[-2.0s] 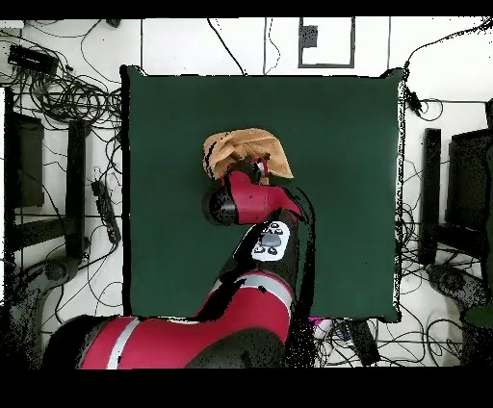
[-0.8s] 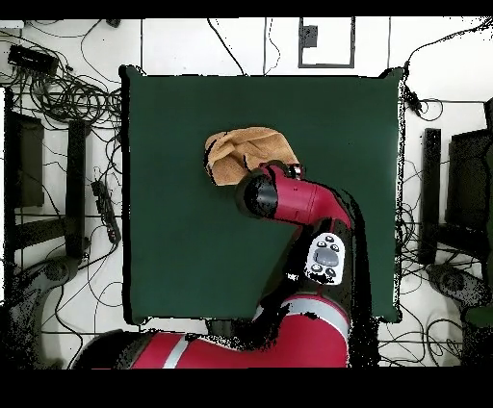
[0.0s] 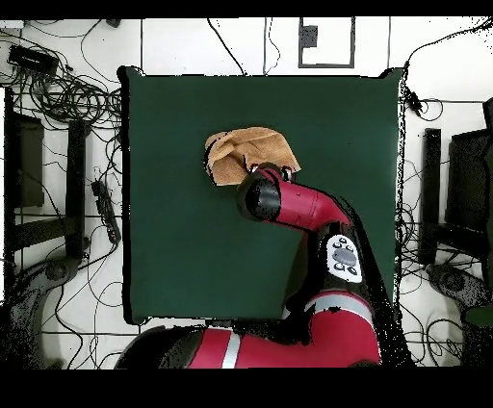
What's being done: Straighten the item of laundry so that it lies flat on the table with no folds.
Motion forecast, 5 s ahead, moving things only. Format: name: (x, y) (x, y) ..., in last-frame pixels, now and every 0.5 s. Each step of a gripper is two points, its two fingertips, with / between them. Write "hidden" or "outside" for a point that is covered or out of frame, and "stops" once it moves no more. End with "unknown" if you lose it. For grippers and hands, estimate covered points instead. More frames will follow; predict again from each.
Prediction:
tan towel: (253, 160) (251, 161) (250, 162) (252, 162) (255, 163) (264, 167) (276, 170) (285, 172) (284, 173) (283, 175) (282, 184)
gripper: (267, 165)/(282, 166) (256, 159)/(271, 161) (257, 164)/(271, 166) (262, 159)/(275, 163) (270, 163)/(282, 169) (289, 169)/(301, 175) (318, 173)/(329, 182) (321, 183)/(332, 192) (316, 185)/(328, 193) (314, 192)/(326, 200) (310, 207)/(321, 215)

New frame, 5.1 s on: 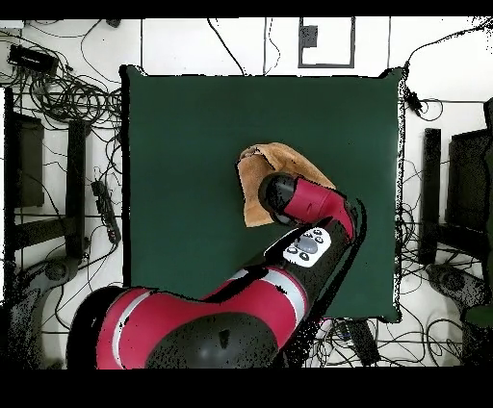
tan towel: (282, 185) (283, 193) (284, 196) (284, 196) (284, 196) (283, 196) (283, 195) (287, 189) (291, 181) stops
gripper: (310, 207)/(321, 216) (309, 221)/(319, 230) (311, 225)/(322, 234) (310, 222)/(321, 232) (301, 215)/(313, 224) (290, 212)/(302, 221) (291, 202)/(303, 210) (292, 192)/(305, 198) (304, 164)/(318, 170) (309, 149)/(324, 154) (312, 146)/(326, 151)

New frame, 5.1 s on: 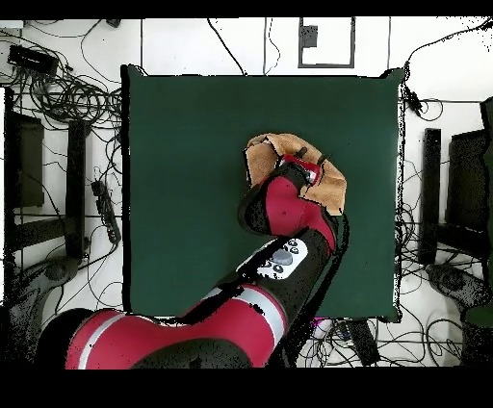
tan towel: (291, 179) (287, 179) (285, 175) (286, 170) (288, 170) stops
gripper: (310, 148)/(325, 153) (292, 165)/(305, 171) (286, 153)/(299, 160) (285, 145)/(298, 152) (296, 141)/(309, 148) (287, 181)/(298, 190) (281, 222)/(291, 231) (294, 206)/(304, 216) (277, 212)/(288, 222) (262, 210)/(273, 220) (268, 190)/(279, 200)

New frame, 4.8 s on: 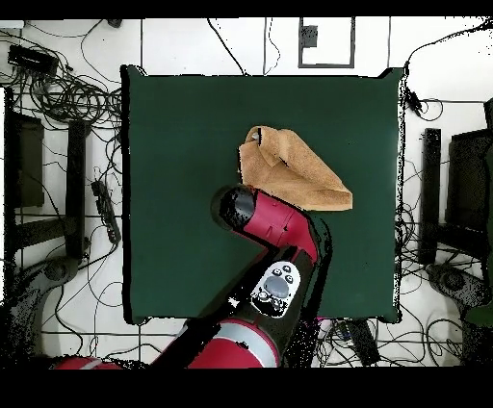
tan towel: (288, 174) (288, 174) (288, 174) (288, 174) (288, 174) (288, 174) (287, 175) (286, 180) (282, 193) (276, 208) (273, 216)
gripper: (265, 199)/(276, 209) (272, 180)/(284, 190) (271, 187)/(282, 196) (270, 188)/(281, 197) (270, 189)/(278, 200) (269, 191)/(277, 203) (269, 191)/(277, 203) (269, 196)/(277, 208) (267, 215)/(274, 227) (264, 234)/(270, 247) (259, 246)/(265, 259)

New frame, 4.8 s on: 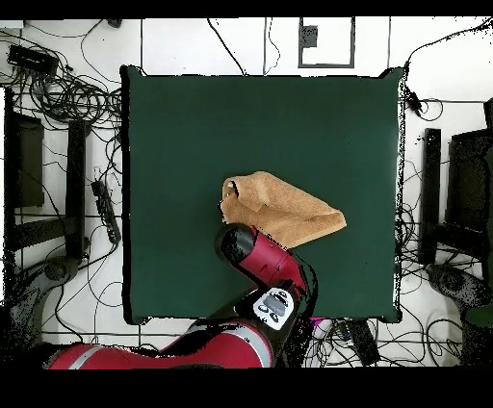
gripper: (261, 241)/(267, 254) (261, 244)/(267, 257) (253, 241)/(261, 253) (243, 232)/(252, 243) (253, 193)/(263, 205) (254, 157)/(265, 168) (255, 133)/(266, 143) (253, 127)/(264, 136) (238, 121)/(250, 131) (222, 136)/(234, 148) (200, 178)/(210, 189)

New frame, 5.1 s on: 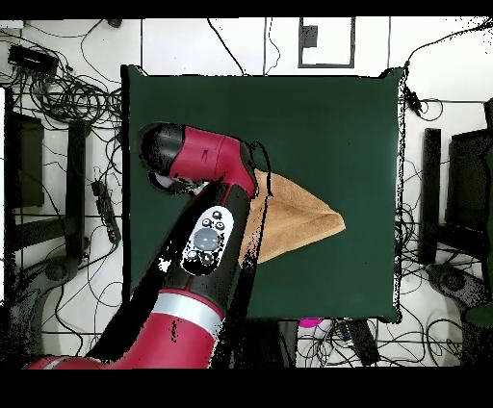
tan towel: (272, 215) (272, 215) (272, 215) (272, 215) (272, 215) (272, 215) (273, 213) (274, 212) (276, 209) (281, 195) (284, 178)
gripper: (198, 180)/(208, 191) (201, 192)/(211, 203) (228, 190)/(238, 201) (244, 181)/(254, 192) (255, 185)/(264, 196) (256, 188)/(265, 199) (257, 177)/(266, 187) (265, 181)/(265, 181) (270, 188)/(270, 188) (289, 182)/(289, 182) (295, 147)/(295, 147)

